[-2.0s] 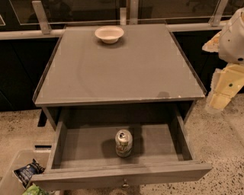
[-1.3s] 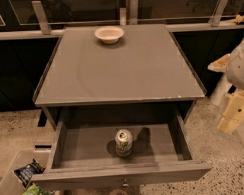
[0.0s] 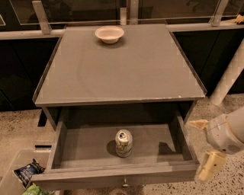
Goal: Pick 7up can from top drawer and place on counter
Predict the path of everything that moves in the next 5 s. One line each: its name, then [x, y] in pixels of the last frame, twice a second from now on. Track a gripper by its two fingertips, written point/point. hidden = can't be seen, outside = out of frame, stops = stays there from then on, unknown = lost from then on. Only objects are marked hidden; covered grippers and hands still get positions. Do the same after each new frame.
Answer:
robot gripper with yellow fingers: [199, 180]/[189, 123] [181, 177]/[173, 121] [180, 174]/[173, 119] [170, 168]/[167, 117] [151, 165]/[154, 116] [139, 169]/[147, 118] [134, 171]/[144, 119] [130, 166]/[141, 116] [119, 149]/[129, 105] [120, 155]/[134, 109] [119, 159]/[132, 113]

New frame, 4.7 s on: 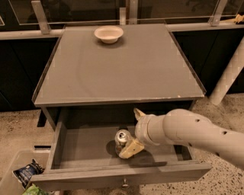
7up can: [124, 143] [122, 144] [121, 145] [119, 146] [119, 146] [118, 147] [117, 147] [113, 145] [104, 134] [96, 124] [97, 110]
robot gripper with yellow fingers: [121, 157]/[135, 110] [118, 160]/[131, 115] [115, 164]/[127, 121] [114, 166]/[124, 126] [113, 164]/[123, 129] [113, 162]/[122, 132] [113, 161]/[121, 134] [110, 158]/[117, 132] [101, 148]/[106, 121] [94, 139]/[98, 109] [95, 125]/[99, 95]

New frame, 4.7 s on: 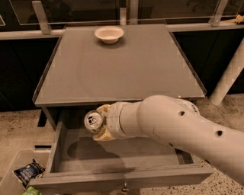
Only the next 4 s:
7up can: [96, 124] [98, 104] [112, 77] [133, 54] [149, 49] [153, 63] [154, 68] stops
robot gripper with yellow fingers: [94, 139]/[98, 109] [96, 118]/[100, 88] [110, 93]/[115, 62] [130, 71]/[136, 41] [143, 62]/[150, 39] [147, 73]/[155, 54] [147, 79]/[156, 61] stops

